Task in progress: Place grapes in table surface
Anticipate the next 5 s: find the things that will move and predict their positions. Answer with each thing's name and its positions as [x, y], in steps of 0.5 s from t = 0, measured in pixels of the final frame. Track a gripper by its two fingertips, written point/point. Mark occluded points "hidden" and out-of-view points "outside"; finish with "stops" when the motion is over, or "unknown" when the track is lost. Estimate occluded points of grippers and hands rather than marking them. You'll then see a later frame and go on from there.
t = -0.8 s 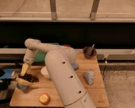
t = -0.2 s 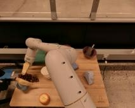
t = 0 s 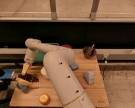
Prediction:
bunch of dark grapes: [28, 78] [28, 78] [28, 78] [28, 78] [27, 77] [24, 72] [28, 65] [30, 61] [29, 61] [29, 63] [30, 67]
robot's right gripper: [25, 74]/[30, 67] [24, 76]/[29, 70] [23, 77]/[28, 71] [25, 76]/[27, 74] [25, 75]/[26, 74] [24, 68]/[24, 68] [28, 61]/[28, 61] [31, 57]/[31, 57] [30, 57]/[30, 56] [29, 59]/[30, 59] [29, 65]/[32, 60]

